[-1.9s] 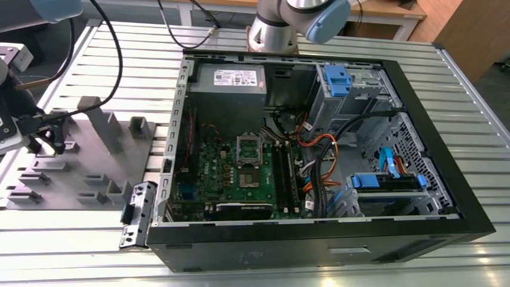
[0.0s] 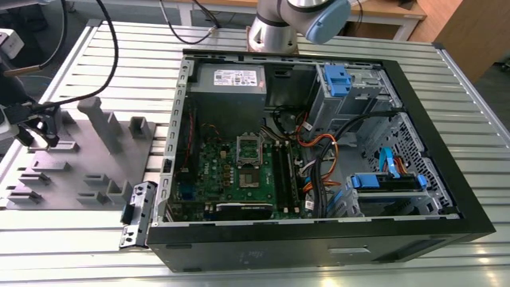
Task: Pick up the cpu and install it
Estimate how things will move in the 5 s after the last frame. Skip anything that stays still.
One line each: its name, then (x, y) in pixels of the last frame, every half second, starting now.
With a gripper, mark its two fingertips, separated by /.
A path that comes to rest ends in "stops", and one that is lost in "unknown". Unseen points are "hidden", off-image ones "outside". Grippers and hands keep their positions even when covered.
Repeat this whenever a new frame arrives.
square silver CPU chip: (38, 144) (35, 141) (32, 137) (29, 134) (24, 129) (20, 124) (15, 119) (11, 115) (6, 109) (3, 105) (2, 103)
gripper: (59, 151)/(37, 151) (55, 147)/(33, 147) (53, 145)/(30, 145) (50, 141)/(27, 141) (46, 138)/(23, 138) (42, 134)/(18, 134) (38, 129)/(13, 129) (33, 124)/(8, 124) (28, 119)/(2, 119) (23, 114)/outside (18, 109)/outside

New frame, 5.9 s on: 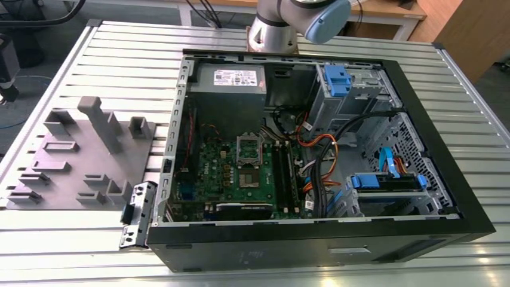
square silver CPU chip: (0, 99) hidden hidden hidden hidden (1, 92) (5, 92) (13, 92) (21, 92) (30, 92) (40, 93)
gripper: (16, 107)/outside (13, 104)/outside (11, 102)/outside (11, 102)/outside (13, 102)/outside (18, 102)/outside (27, 102)/outside (35, 102)/(7, 102) (44, 102)/(16, 102) (52, 102)/(25, 102) (62, 102)/(34, 102)

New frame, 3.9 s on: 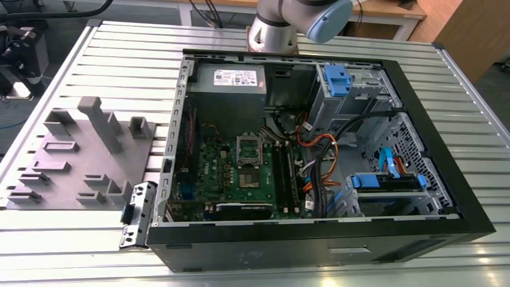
square silver CPU chip: (19, 92) (28, 92) (38, 93) (49, 93) (61, 93) (74, 94) (87, 94) (93, 94) (97, 94) (98, 93) (108, 93)
gripper: (42, 102)/(14, 102) (50, 102)/(23, 102) (60, 102)/(32, 102) (70, 102)/(43, 102) (82, 103)/(55, 102) (95, 103)/(68, 102) (107, 103)/(80, 102) (115, 103)/(89, 102) (116, 102)/(89, 101) (116, 100)/(90, 100) (125, 100)/(99, 100)

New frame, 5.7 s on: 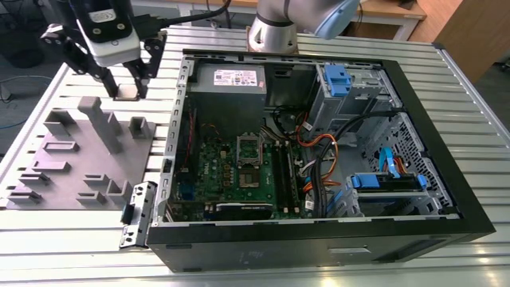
square silver CPU chip: (126, 93) (143, 93) (158, 94) (173, 94) (188, 95) (201, 95) (207, 95) (209, 95) (209, 95) (210, 95) (215, 96)
gripper: (145, 101)/(119, 100) (160, 101)/(134, 100) (175, 101)/(150, 101) (191, 101)/(165, 101) (204, 101)/(179, 101) (217, 102)/(192, 101) (224, 102)/(199, 101) (224, 102)/(200, 101) (224, 102)/(200, 101) (225, 102)/(201, 101) (230, 102)/(205, 101)

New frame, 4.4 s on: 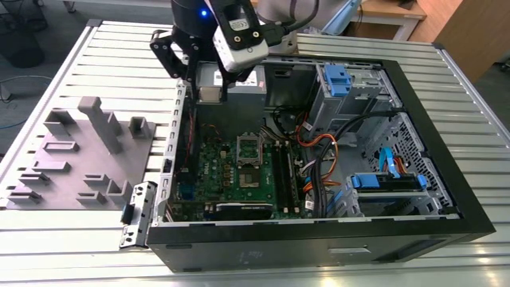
square silver CPU chip: (210, 95) (214, 95) (220, 96) (226, 96) (231, 96) (236, 96) (239, 98) (241, 100) (244, 102) (246, 104) (247, 106)
gripper: (225, 102)/(200, 101) (229, 102)/(204, 101) (234, 102)/(210, 101) (240, 102)/(216, 101) (247, 102)/(223, 101) (251, 102)/(227, 102) (252, 104)/(229, 104) (255, 106)/(232, 105) (258, 108)/(234, 107) (260, 110)/(237, 110) (262, 113)/(238, 112)

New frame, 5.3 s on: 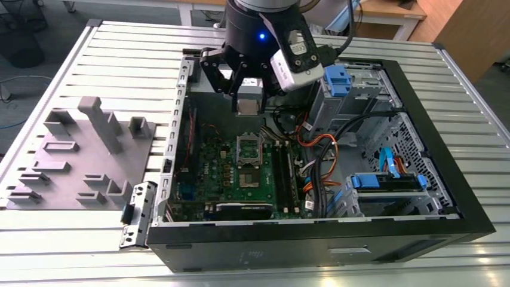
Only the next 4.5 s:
square silver CPU chip: (248, 108) (248, 109) (248, 109) (248, 109) (247, 112) (247, 115) (247, 119) (249, 122) (250, 126) (250, 129)
gripper: (262, 113)/(238, 112) (262, 114)/(238, 114) (261, 115)/(238, 114) (261, 115)/(238, 114) (261, 117)/(238, 116) (261, 120)/(238, 120) (261, 124)/(238, 124) (262, 128)/(240, 127) (264, 131)/(242, 131) (264, 135)/(241, 135)

